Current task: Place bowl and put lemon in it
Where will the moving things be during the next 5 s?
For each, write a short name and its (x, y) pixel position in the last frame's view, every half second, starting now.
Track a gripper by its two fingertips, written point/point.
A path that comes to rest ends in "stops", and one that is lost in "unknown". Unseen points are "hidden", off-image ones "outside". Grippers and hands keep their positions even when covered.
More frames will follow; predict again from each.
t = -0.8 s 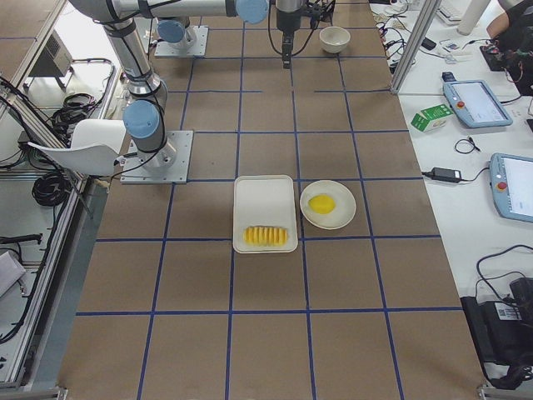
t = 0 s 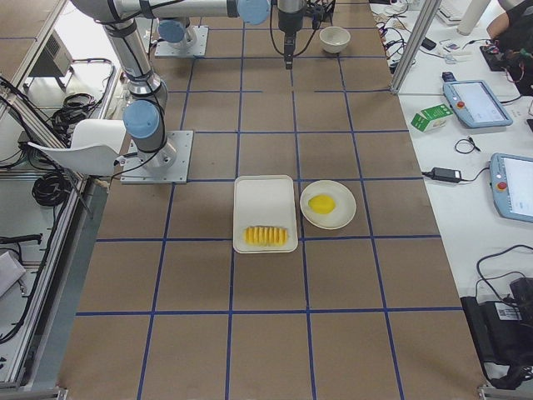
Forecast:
white bowl: (334, 39) (334, 39) (334, 39) (333, 39) (333, 39) (332, 37) (331, 33) hidden hidden (299, 82) (299, 82)
yellow lemon: (321, 203) (321, 203) (321, 203) (321, 203) (321, 203) (321, 203) (321, 199) (318, 175) (315, 151) (314, 114) (310, 90)
left gripper: (288, 69)/(288, 64) (304, 116)/(304, 110) (319, 161)/(319, 154) (321, 182)/(321, 174) (324, 203)/(323, 195) (325, 212)/(324, 203) (325, 206)/(324, 198) (320, 182)/(319, 174) (315, 158)/(315, 151) (314, 122)/(314, 114) (309, 97)/(309, 90)
right gripper: outside outside (331, 30)/(331, 26) (331, 32)/(331, 28) (331, 33)/(331, 29) (330, 31)/(330, 28) (327, 30)/(327, 27) (316, 44)/(316, 41) (304, 59)/(304, 55) (298, 76)/(298, 72) outside

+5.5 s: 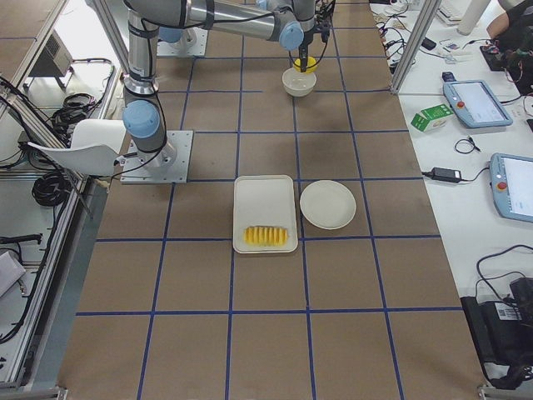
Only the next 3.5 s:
yellow lemon: (305, 64) (303, 70) (301, 76) (300, 81) stops
left gripper: (304, 71)/(304, 64) (303, 76)/(303, 70) (302, 82)/(302, 76) (300, 82)/(300, 77) (298, 68)/(298, 63) (292, 57)/(292, 52) (290, 59)/(290, 54) (289, 62)/(289, 57)

